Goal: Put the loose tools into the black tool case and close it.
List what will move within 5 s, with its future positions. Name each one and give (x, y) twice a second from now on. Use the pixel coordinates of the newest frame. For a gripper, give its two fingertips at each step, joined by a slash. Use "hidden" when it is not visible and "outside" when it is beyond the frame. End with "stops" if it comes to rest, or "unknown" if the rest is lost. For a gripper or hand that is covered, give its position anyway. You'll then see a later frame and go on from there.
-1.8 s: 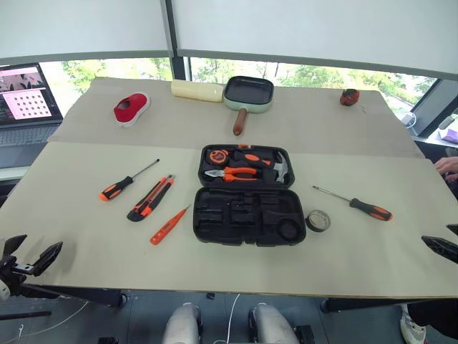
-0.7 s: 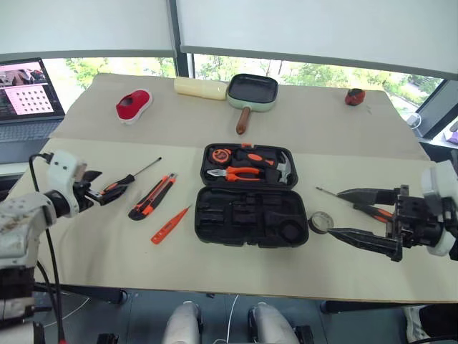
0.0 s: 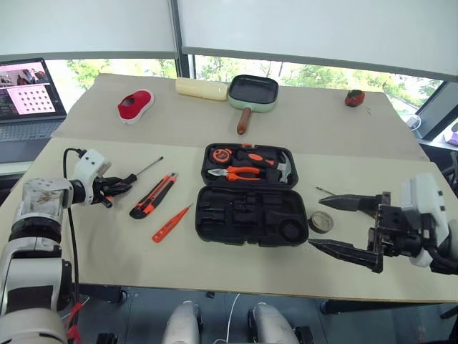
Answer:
black and orange screwdriver: (131, 178) (207, 176) (236, 188) (240, 192) stops
black and orange screwdriver: (356, 204) (356, 204) (356, 204) (356, 204) (356, 204) (356, 204) (356, 204) (356, 204) (356, 204) (356, 204) (305, 185)
left gripper: (127, 180)/(132, 186) (196, 173)/(196, 183) (225, 183)/(223, 193) (230, 186)/(227, 204) (236, 188)/(234, 199) (241, 189)/(239, 194) (257, 185)/(254, 192) (255, 185)/(248, 208) (246, 189)/(239, 225) (246, 193)/(240, 230) (223, 193)/(217, 230)
right gripper: (318, 201)/(308, 241) (326, 206)/(311, 240) (328, 200)/(308, 231) (324, 200)/(302, 229) (322, 201)/(299, 230) (320, 202)/(298, 232) (340, 211)/(315, 236) (399, 218)/(369, 238) (409, 212)/(384, 229) (375, 206)/(366, 215) (323, 188)/(318, 200)

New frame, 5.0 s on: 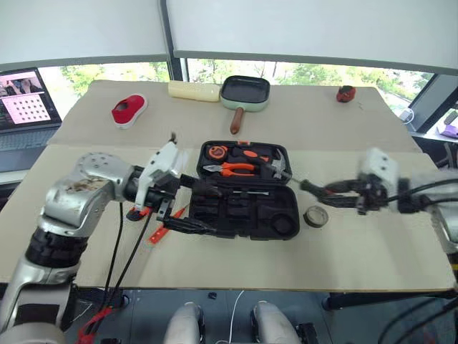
black and orange screwdriver: (305, 185) (258, 201) (264, 198) stops
orange voltage tester pen: (170, 225) (170, 225) (170, 225) (170, 225) (170, 225) (170, 225) (170, 225) (170, 225) (172, 222) (169, 214) (164, 204)
left gripper: (223, 193)/(217, 230) (220, 188)/(218, 226) (220, 188)/(220, 225) (221, 185)/(220, 221) (223, 183)/(221, 218) (223, 182)/(222, 217) (175, 200)/(184, 229) (119, 224)/(139, 247) (148, 214)/(165, 231) (158, 206)/(171, 219) (155, 201)/(163, 210)
right gripper: (323, 188)/(318, 200) (273, 196)/(275, 209) (279, 194)/(281, 206) (271, 193)/(270, 204) (262, 192)/(260, 202) (256, 198)/(255, 204) (256, 191)/(254, 207) (256, 186)/(254, 221) (252, 196)/(245, 233) (256, 201)/(247, 237) (266, 202)/(255, 235)

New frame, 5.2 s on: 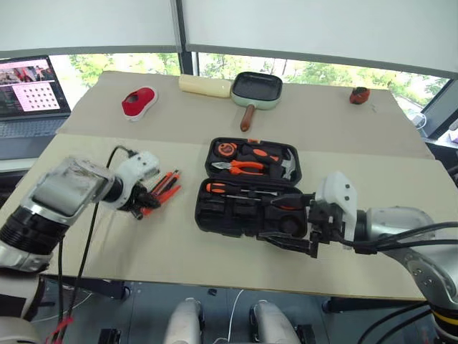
orange voltage tester pen: (162, 199) (225, 187) (229, 200) (231, 202) (230, 202) (231, 202) (231, 202) (231, 202) (231, 202) (227, 203) (227, 203)
left gripper: (154, 199)/(160, 206) (215, 183)/(213, 191) (220, 195)/(217, 203) (222, 197)/(218, 206) (225, 191)/(217, 203) (231, 186)/(229, 190) (235, 199)/(233, 203) (232, 199)/(230, 203) (235, 199)/(233, 204) (217, 188)/(214, 197) (167, 184)/(179, 199)
right gripper: (270, 202)/(258, 234) (277, 205)/(266, 237) (280, 206)/(266, 235) (282, 202)/(265, 232) (282, 203)/(265, 231) (284, 206)/(267, 233) (284, 206)/(268, 233) (284, 204)/(268, 231) (283, 204)/(266, 231) (276, 196)/(261, 226) (266, 193)/(254, 225)

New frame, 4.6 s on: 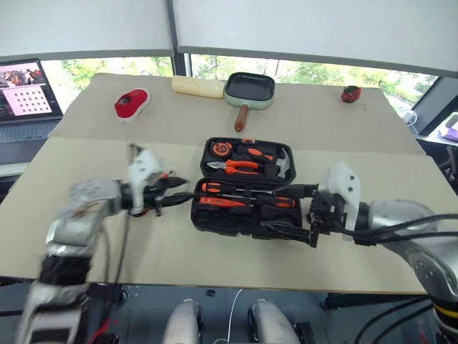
orange and black utility knife: (156, 195) (157, 193) (160, 190) (189, 183) (226, 203) (237, 218) stops
left gripper: (188, 181)/(194, 195) (162, 185)/(175, 201) (145, 188)/(161, 203) (177, 183)/(184, 198) (209, 198)/(209, 212) (220, 209)/(217, 219) (224, 208)/(220, 215) (227, 207)/(224, 212) (233, 209)/(230, 214) (210, 206)/(208, 210) (212, 210)/(210, 215)
right gripper: (273, 191)/(260, 223) (264, 193)/(253, 226) (257, 195)/(246, 230) (262, 198)/(251, 231) (272, 202)/(258, 231) (277, 203)/(261, 231) (279, 203)/(262, 231) (280, 203)/(263, 230) stops

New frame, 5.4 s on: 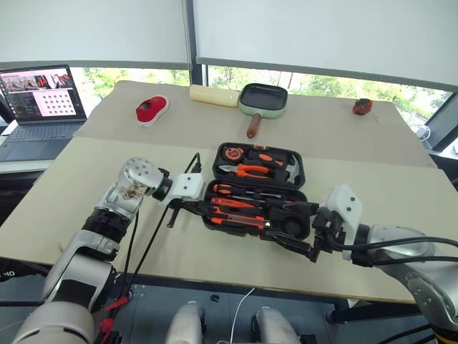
black and orange screwdriver: (245, 192) (238, 189) (240, 188) (240, 187) (241, 186) (242, 185) (242, 185) (242, 185) (239, 187) (235, 189) (235, 191)
black and orange screwdriver: (270, 203) (260, 201) (261, 200) (262, 199) (263, 198) (263, 198) (263, 198) (263, 198) (261, 200) (257, 201) (258, 201)
orange voltage tester pen: (235, 204) (227, 201) (229, 199) (229, 198) (230, 197) (230, 196) (230, 196) (230, 196) (228, 198) (224, 201) (225, 203)
orange and black utility knife: (239, 219) (230, 216) (230, 215) (231, 214) (231, 213) (231, 213) (231, 213) (231, 213) (230, 214) (227, 217) (228, 219)
black tool case: (257, 192) (249, 189) (251, 188) (252, 187) (253, 186) (254, 185) (254, 185) (254, 185) (251, 187) (247, 189) (247, 190)
left gripper: (215, 209)/(213, 214) (205, 206)/(203, 211) (205, 204)/(203, 209) (200, 202)/(198, 206) (195, 199)/(193, 203) (192, 198)/(191, 201) (196, 192)/(194, 196) (202, 196)/(200, 200) (208, 196)/(205, 201) (200, 198)/(198, 202) (193, 203)/(191, 207)

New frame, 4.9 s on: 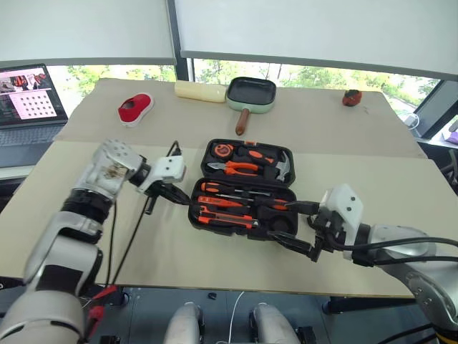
black and orange screwdriver: (233, 191) (240, 190) (240, 190) (244, 190) (245, 191) (244, 191) stops
black and orange screwdriver: (256, 201) (263, 201) (263, 201) (268, 202) (269, 202) (268, 201) (267, 201) (265, 201) stops
orange voltage tester pen: (223, 203) (230, 202) stops
orange and black utility knife: (226, 219) (233, 219) (233, 219) (239, 219) stops
black tape roll: (319, 221) hidden hidden hidden hidden hidden hidden hidden (326, 221) (308, 221) (291, 222)
black tool case: (245, 190) (252, 190) (252, 190) (256, 190) (256, 191) (255, 191) stops
left gripper: (193, 201)/(191, 205) (194, 210)/(192, 214) (200, 204)/(198, 208) (205, 206)/(203, 210) (207, 199)/(205, 203) (209, 202)/(206, 206) (215, 208)/(212, 216) (223, 198)/(219, 222) (230, 191)/(225, 228) (227, 191)/(221, 229) (223, 192)/(218, 230)
right gripper: (284, 205)/(267, 233) (285, 206)/(267, 234) (285, 206)/(267, 234) (285, 206)/(267, 234) (286, 209)/(267, 235) (286, 210)/(268, 236) (291, 210)/(272, 236) (312, 213)/(292, 235) (323, 219)/(307, 235) (305, 222)/(291, 233) (286, 224)/(276, 232)

